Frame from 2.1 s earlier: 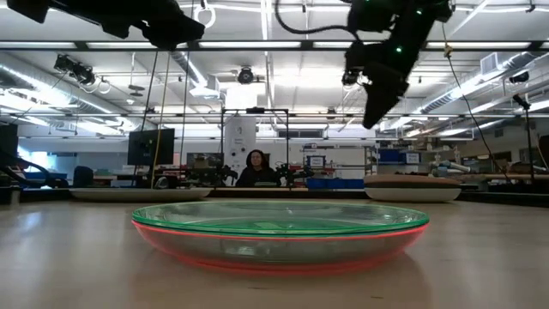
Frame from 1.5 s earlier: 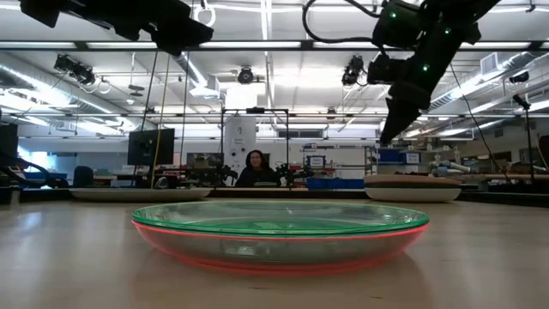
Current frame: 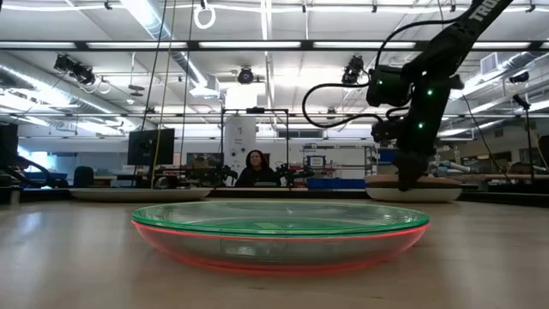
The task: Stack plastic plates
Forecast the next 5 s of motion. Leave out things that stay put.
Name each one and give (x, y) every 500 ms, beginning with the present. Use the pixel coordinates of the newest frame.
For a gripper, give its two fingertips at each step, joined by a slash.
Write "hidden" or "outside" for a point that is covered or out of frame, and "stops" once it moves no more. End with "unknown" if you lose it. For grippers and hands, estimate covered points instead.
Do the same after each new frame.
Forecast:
small white plastic plate: (413, 193) (413, 193) (414, 193) (413, 192) (408, 190) (369, 171) (359, 164) (349, 157) (346, 155) (350, 155) (348, 151)
robot's left gripper: outside (159, 29)/outside (179, 78)/(158, 46) (178, 76)/(154, 42) (179, 75)/(154, 41) (198, 75)/(183, 61) (222, 111)/(216, 108) (253, 86)/(251, 74) (281, 94)/(284, 91) (329, 107)/(333, 122) (341, 123)/(341, 140)
robot's right gripper: (403, 191)/(408, 179) (405, 181)/(408, 170) (417, 201)/(414, 188) (419, 198)/(416, 190) (413, 194)/(412, 190) (377, 163)/(376, 162) (363, 137)/(361, 139) (364, 133)/(361, 135) (360, 130)/(358, 132) (363, 130)/(361, 132) (373, 120)/(368, 123)

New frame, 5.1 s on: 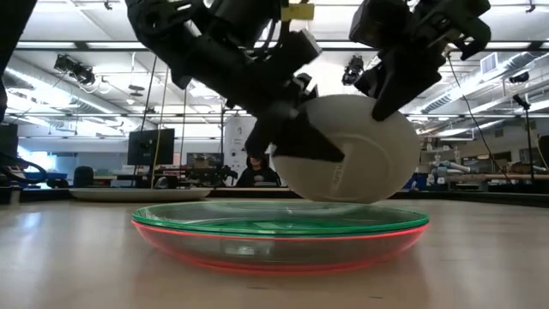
small white plastic plate: (347, 149) (331, 142) (310, 133) (268, 112) (224, 89) (197, 69) (195, 54) (194, 39) (182, 9) (73, 10) hidden
peach plastic plate: hidden hidden hidden hidden hidden hidden hidden hidden (182, 17) (86, 37) hidden
robot's left gripper: (341, 134)/(339, 155) (325, 139)/(325, 150) (299, 129)/(297, 144) (255, 63)/(253, 73) (195, 79)/(191, 88) (204, 82)/(199, 90) (199, 53)/(196, 59) (206, 19)/(202, 19) outside outside outside
robot's right gripper: (372, 118)/(367, 121) (366, 116)/(359, 119) (363, 81)/(352, 88) (360, 58)/(353, 62) (393, 118)/(388, 116) (384, 141)/(382, 138) (388, 174)/(388, 171) (341, 112)/(340, 114) (364, 123)/(361, 125) (388, 134)/(383, 137) (407, 142)/(399, 144)

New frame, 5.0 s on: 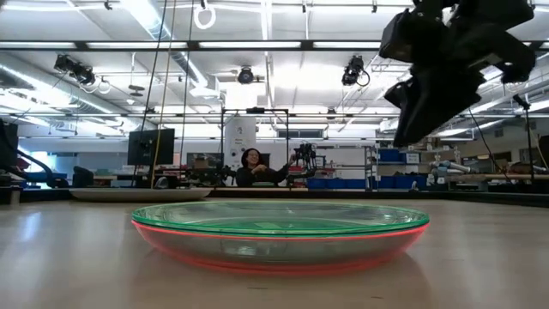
robot's right gripper: (407, 142)/(399, 144) (459, 134)/(442, 136) (505, 149)/(482, 150) (471, 151)/(453, 151) (466, 150)/(449, 149) (467, 151)/(450, 150) (469, 152)/(453, 152) (469, 153)/(453, 152) (471, 153)/(454, 153) stops

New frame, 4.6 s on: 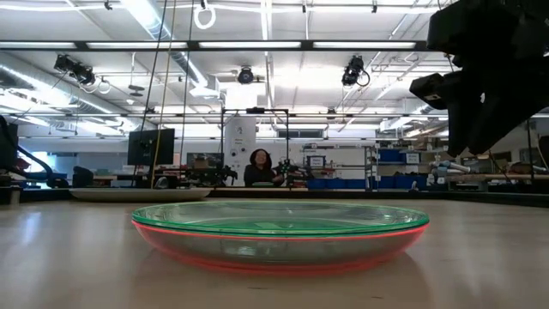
small white plastic plate: hidden hidden hidden (10, 143) (10, 135) (11, 120) (12, 112) (15, 113) (19, 116) (13, 154) hidden
dark brown plastic plate: hidden hidden (6, 159) (17, 157) (25, 157) (26, 158) (27, 157) (28, 156) (29, 154) (22, 159) hidden
peach plastic plate: hidden hidden (9, 139) (23, 139) (34, 139) (37, 140) (39, 140) hidden hidden (29, 145) hidden
grey-green plastic plate: hidden hidden (5, 189) (10, 191) (15, 193) (18, 194) (19, 195) (19, 195) (19, 195) (17, 193) hidden
robot's left gripper: outside outside outside (6, 129)/(1, 145) outside outside outside outside outside outside outside
robot's right gripper: (472, 154)/(455, 154) (474, 157)/(457, 156) (466, 157)/(450, 156) (443, 159)/(431, 158) (428, 153)/(416, 153) (423, 150)/(411, 151) (423, 149)/(410, 151) (440, 153)/(424, 155) (445, 154)/(430, 156) (466, 152)/(447, 156) (468, 157)/(449, 159)

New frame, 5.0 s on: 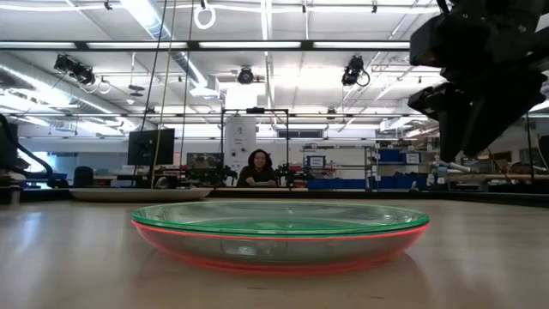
small white plastic plate: hidden (3, 124) (6, 142) (8, 162) hidden hidden hidden hidden hidden hidden hidden
dark brown plastic plate: hidden (10, 89) (15, 112) (17, 139) hidden hidden hidden hidden hidden hidden hidden
peach plastic plate: hidden (9, 66) (14, 93) (17, 126) hidden hidden hidden hidden hidden hidden hidden
robot's left gripper: outside outside outside outside outside outside (5, 153)/(40, 175) (63, 96)/(84, 102) outside outside outside
robot's right gripper: (468, 157)/(449, 159) (458, 160)/(441, 161) (466, 160)/(447, 162) (477, 143)/(459, 147) (501, 133)/(478, 139) (532, 118)/(504, 125) (508, 104)/(483, 114) (507, 128)/(486, 133) (501, 128)/(481, 133) (501, 127)/(480, 133) (513, 126)/(490, 132)

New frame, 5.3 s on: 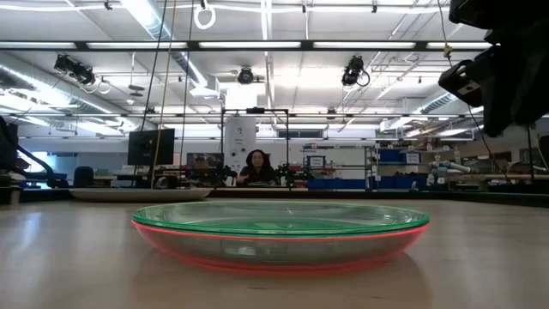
wide flat off-white plate: (141, 194) (141, 194) (141, 194) (141, 194) (141, 194) (141, 194) (141, 194) (141, 194) (141, 194) (141, 194) (159, 194)
robot's left gripper: outside outside outside outside outside (163, 148)/(167, 159) (194, 135)/(203, 143) (193, 173)/(203, 180) (181, 188)/(198, 196) (173, 196)/(190, 202) (199, 200)/(200, 201)
robot's right gripper: (516, 125)/(493, 132) (530, 114)/(504, 123) (529, 118)/(503, 126) (513, 137)/(491, 140) (507, 139)/(485, 141) (468, 138)/(452, 141) (490, 195)/(477, 193) (547, 165)/(520, 169) outside/(532, 102) outside/(526, 101) outside/(530, 79)

